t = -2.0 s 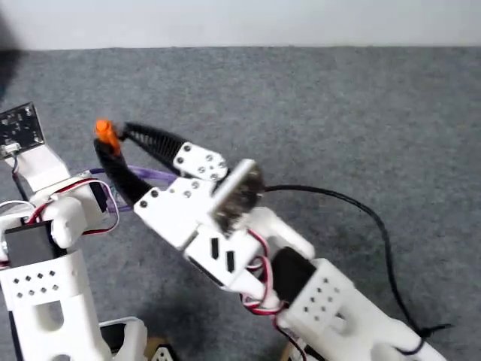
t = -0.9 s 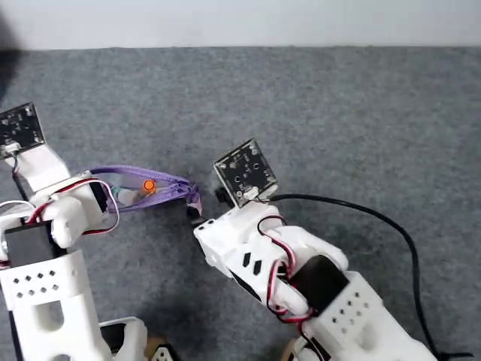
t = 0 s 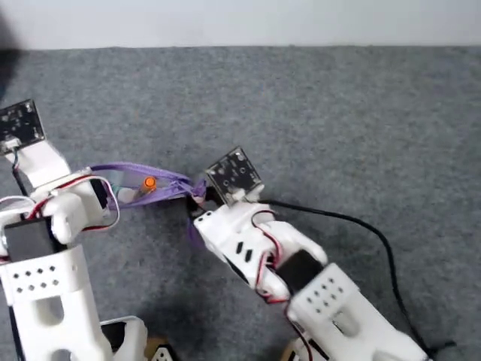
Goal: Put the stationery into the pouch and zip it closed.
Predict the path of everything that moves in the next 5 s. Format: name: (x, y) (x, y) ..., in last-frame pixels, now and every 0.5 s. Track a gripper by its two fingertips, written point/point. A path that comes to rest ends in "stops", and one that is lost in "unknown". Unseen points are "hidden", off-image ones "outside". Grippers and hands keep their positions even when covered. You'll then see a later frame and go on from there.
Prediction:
translucent purple zipper pouch: (135, 190) (140, 175) (146, 160) (159, 182) (175, 188) (212, 187) (258, 184) (304, 189) (282, 170) (263, 171) (253, 177)
orange-capped marker: (147, 186) (149, 170) (151, 155) (158, 189) (172, 203) (203, 202) (244, 199) (286, 194) (265, 189) (264, 199) hidden
teal and white glue stick: (123, 193) hidden hidden hidden hidden hidden hidden (272, 179) (262, 180) hidden hidden
left gripper: (98, 194)/(104, 196) (78, 191)/(112, 184) (57, 188)/(119, 172) (54, 187)/(120, 167) (61, 191)/(111, 181) (84, 188)/(122, 187) (114, 175)/(148, 177) (137, 168)/(169, 172) (154, 169)/(198, 179) (185, 178)/(236, 198) (205, 173)/(253, 202)
right gripper: (189, 197)/(206, 190) (181, 160)/(198, 152) (172, 123)/(191, 114) (179, 152)/(196, 145) (206, 162)/(222, 156) (248, 183)/(264, 176) (296, 215)/(310, 210) (333, 242)/(345, 238) (295, 203)/(309, 195) (281, 172)/(297, 162) (264, 165)/(280, 154)

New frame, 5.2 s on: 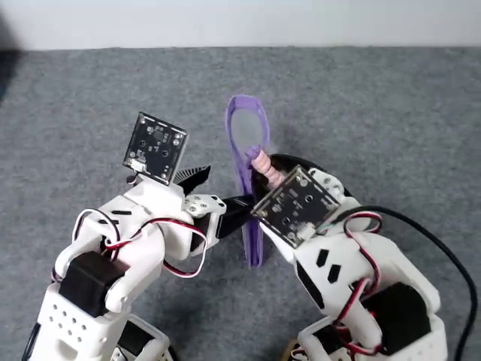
translucent purple zipper pouch: (250, 179) (246, 178) (239, 178) (238, 176) (236, 176) (236, 176) (237, 178) (241, 180) (245, 179) (240, 169) (221, 147)
left gripper: (210, 166)/(254, 198) (210, 167)/(253, 199) (215, 169)/(248, 187) (213, 166)/(241, 172) (209, 165)/(231, 166) (208, 167)/(228, 168) (208, 180)/(225, 182) (206, 191)/(223, 194) (208, 193)/(225, 197) (190, 189)/(217, 192) (141, 179)/(193, 178)
right gripper: (255, 167)/(271, 156) (249, 159)/(265, 148) (250, 167)/(266, 156) (248, 165)/(264, 154) (254, 144)/(270, 130) (257, 131)/(273, 114) (283, 126)/(301, 110) (313, 120)/(332, 106) (329, 117)/(350, 101) (324, 122)/(347, 106) (294, 139)/(319, 126)

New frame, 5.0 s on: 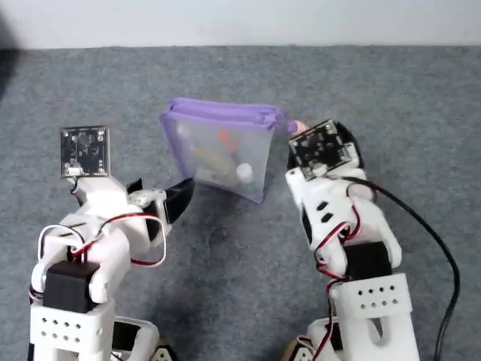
translucent purple zipper pouch: (221, 147) (220, 204) (220, 262) stops
orange-capped marker: (234, 156) (231, 200) (229, 243) stops
teal and white glue stick: (247, 178) (247, 199) (250, 223) stops
left gripper: (141, 179)/(193, 178) (79, 194)/(135, 179) (60, 196)/(111, 177) (100, 194)/(130, 188) (134, 196)/(146, 199) (142, 208)/(152, 210) (147, 216)/(156, 218) (143, 211)/(149, 212) (141, 207)/(146, 208) (139, 213)/(145, 213) (141, 233)/(149, 234)
right gripper: (294, 139)/(319, 126) (292, 200)/(342, 174) (305, 230)/(351, 211) (313, 226)/(338, 216) (318, 224)/(328, 221) (315, 232)/(325, 230) (311, 243)/(321, 241) (310, 256)/(319, 254) stops

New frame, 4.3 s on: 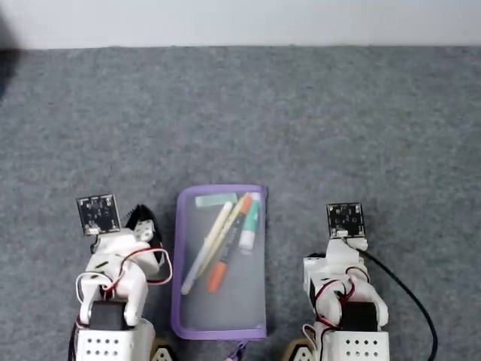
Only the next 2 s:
left gripper: (138, 205)/(144, 205) (141, 225)/(147, 226) (143, 245)/(151, 246) stops

